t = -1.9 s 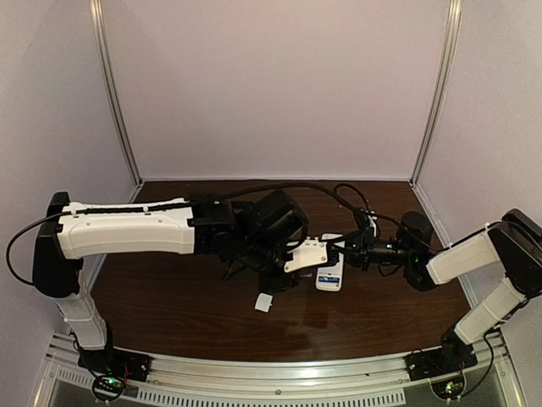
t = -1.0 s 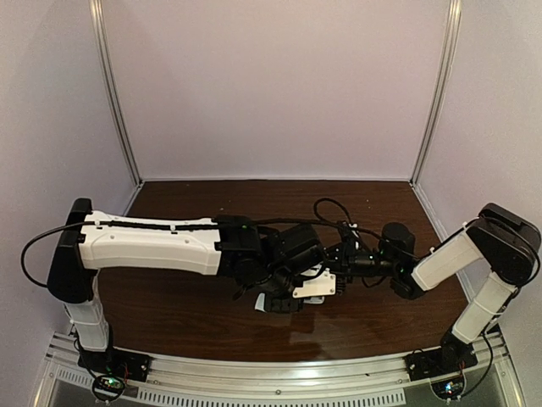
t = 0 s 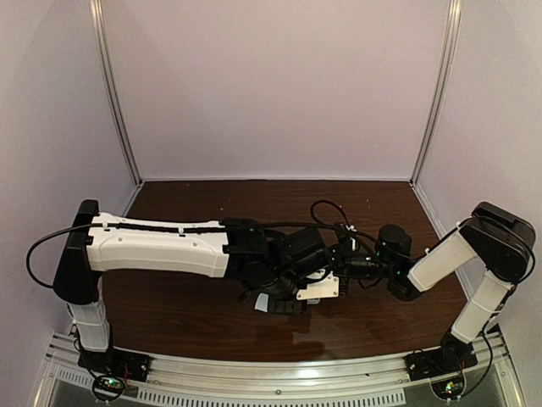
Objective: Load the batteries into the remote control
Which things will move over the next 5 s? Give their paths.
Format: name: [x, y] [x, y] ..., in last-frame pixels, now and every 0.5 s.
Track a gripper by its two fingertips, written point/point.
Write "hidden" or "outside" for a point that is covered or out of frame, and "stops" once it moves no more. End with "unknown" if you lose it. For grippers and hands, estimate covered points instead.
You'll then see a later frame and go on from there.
white remote control: [312, 276] [311, 271] [313, 257] [315, 257] [317, 258] [318, 258] [318, 258] [319, 259] [320, 259] [321, 259] [321, 255]
dark purple battery: hidden [303, 292] [305, 278] [306, 276] [308, 276] [309, 277] [309, 277] [310, 276] hidden hidden hidden
blue battery: hidden [307, 288] [309, 274] [311, 273] [311, 272] [312, 273] [312, 273] [312, 273] hidden hidden hidden
robot's left gripper: [300, 290]/[299, 305] [286, 245]/[296, 278] [262, 251]/[268, 256] [281, 254]/[285, 257] [289, 264]/[290, 265] [295, 270]/[295, 270] [302, 269]/[302, 269] [289, 264]/[291, 266] [293, 267]/[294, 268] [304, 269]/[304, 269] [308, 269]/[314, 276]
robot's right gripper: [307, 258]/[308, 261] [308, 253]/[308, 256] [313, 237]/[313, 241] [316, 239]/[317, 243] [317, 239]/[318, 243] [317, 240]/[318, 244] [318, 241]/[318, 245] [319, 239]/[319, 243] [319, 239]/[319, 243] [319, 240]/[319, 244] [319, 245]/[319, 249]

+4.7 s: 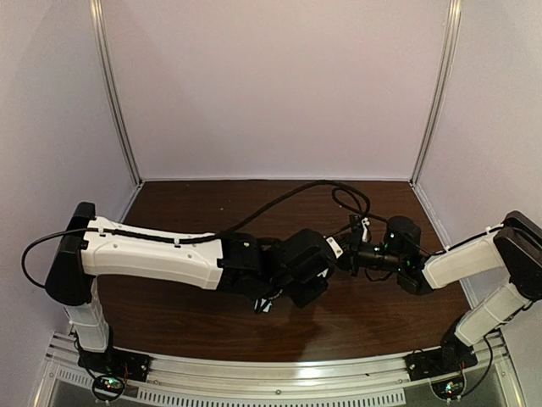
white remote control: [321, 259] [321, 251] [322, 242] [321, 238] [317, 240] [316, 242] stops
robot's left gripper: [315, 275]/[315, 275] [283, 245]/[301, 264] [282, 258]/[290, 274] [295, 259]/[297, 267] [301, 256]/[301, 260] [303, 255]/[302, 259] [294, 259]/[294, 263] [297, 261]/[297, 264] [299, 259]/[298, 262] [301, 258]/[301, 259] [302, 260]/[303, 262]
robot's right gripper: [318, 243]/[319, 248] [322, 243]/[323, 247] [323, 220]/[322, 223] [322, 213]/[320, 217] [316, 217]/[314, 221] [312, 221]/[310, 225] [312, 218]/[310, 222] stops

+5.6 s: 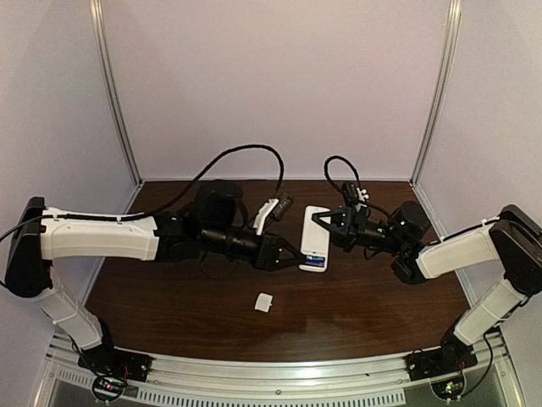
white remote control: [315, 239] [316, 238] [316, 238] [319, 239] [323, 238] [328, 238] [323, 242] [319, 245] [317, 253] [316, 264] [312, 273]
dark purple battery: [313, 264] [312, 263] [313, 264] [314, 265] hidden hidden hidden hidden hidden [297, 267] hidden
blue battery: [313, 259] [313, 259] [313, 259] [315, 259] hidden hidden hidden hidden hidden [299, 268] [294, 275]
robot's left gripper: [300, 257]/[304, 259] [299, 254]/[310, 260] [308, 258]/[317, 261] [309, 260]/[317, 261] [294, 249]/[319, 260] [309, 240]/[338, 253] [315, 243]/[343, 254] [315, 247]/[332, 257] [304, 248]/[312, 269] [306, 260]/[308, 283] [303, 264]/[304, 287]
robot's right gripper: [312, 217]/[311, 220] [312, 217]/[310, 220] [314, 215]/[313, 218] [314, 218]/[314, 221] [321, 217]/[321, 220] [326, 218]/[327, 221] [330, 223]/[332, 225] [332, 219]/[338, 227] [337, 233]/[340, 242] [330, 257]/[333, 260] [328, 265]/[330, 266]

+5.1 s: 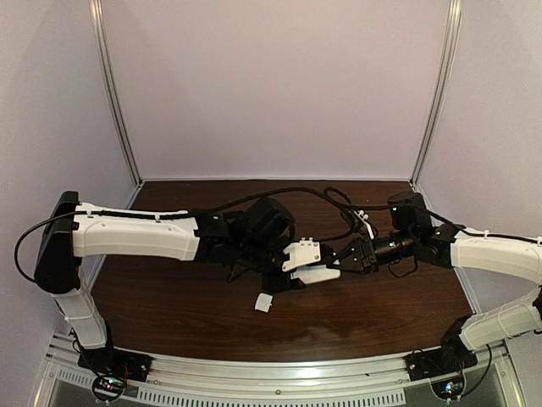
white remote control: [312, 274] [317, 276] [322, 277] [328, 278] [329, 275] [327, 269] [322, 264] [316, 260] [313, 259] [313, 262] [312, 265]
white battery cover: [263, 303] [263, 303] [263, 303] [263, 303] [265, 290] [267, 271] [273, 262] [282, 260] [284, 260] [282, 262] [282, 265]
dark purple battery: hidden hidden hidden [307, 282] [305, 277] [303, 270] hidden hidden hidden hidden hidden
blue battery: [293, 276] [298, 278] [303, 279] [309, 280] [309, 277] [307, 270] hidden hidden hidden hidden hidden
robot's left gripper: [303, 264]/[304, 288] [272, 263]/[269, 304] [265, 282]/[257, 312] [266, 289]/[257, 315] [265, 293]/[258, 313] [265, 288]/[261, 304] [276, 245]/[277, 265] [282, 249]/[283, 270] [283, 248]/[283, 270] [282, 249]/[282, 273] [284, 255]/[283, 278]
robot's right gripper: [328, 265]/[329, 266] [340, 267]/[341, 269] [346, 277]/[348, 279] [348, 274]/[349, 276] [347, 273]/[349, 274] [347, 269]/[348, 271] [338, 261]/[339, 263] [333, 255]/[333, 258] [333, 257]/[332, 260] [332, 260]/[331, 263] [331, 262]/[330, 265]

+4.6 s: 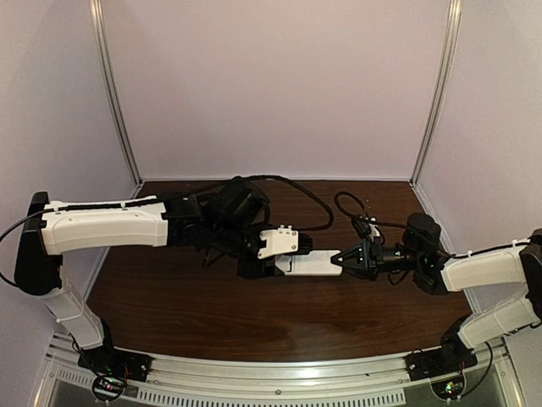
white battery cover: [282, 263] [282, 266] [282, 269] [283, 269] [283, 269] [285, 269] [286, 267] [282, 265] [273, 280] [263, 353] [263, 360]
robot's left gripper: [283, 251]/[282, 274] [286, 257]/[284, 281] [284, 259]/[282, 281] [285, 260]/[283, 281] [285, 259]/[283, 280] [284, 260]/[283, 280] [284, 257]/[283, 276] [285, 254]/[284, 278] [285, 225]/[288, 268] [289, 238]/[289, 280] [291, 265]/[289, 287]

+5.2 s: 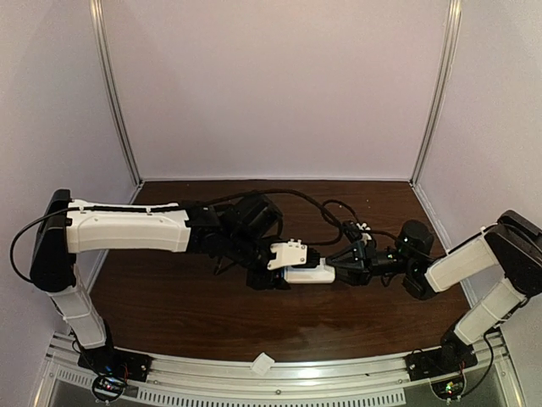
white remote control: [305, 271] [293, 292] [294, 294] [293, 296] [292, 297] [292, 297] [292, 297] [292, 297] [292, 297] [292, 297] hidden
white battery cover: [263, 364] [263, 364] [263, 364] [263, 364] [263, 364] [262, 364] [262, 365] [261, 346] [259, 329] [255, 337] [257, 337]
blue battery: [284, 271] hidden hidden hidden [274, 298] hidden hidden [274, 298] [274, 298] [274, 298] hidden
robot's left gripper: [290, 266]/[288, 288] [277, 288]/[277, 307] [279, 291]/[279, 309] [278, 289]/[279, 312] [265, 270]/[272, 292] [259, 338]/[264, 352] [261, 353]/[263, 359] [264, 345]/[264, 346] [269, 307]/[269, 308] [260, 332]/[261, 332] [261, 334]/[261, 334]
robot's right gripper: [327, 260]/[324, 269] [335, 250]/[339, 260] [339, 261]/[346, 271] [340, 265]/[347, 274] [344, 260]/[350, 267] [344, 264]/[349, 270] [344, 265]/[350, 271] [344, 266]/[349, 271] [330, 275]/[334, 269] [293, 311]/[294, 295] [274, 340]/[271, 322]

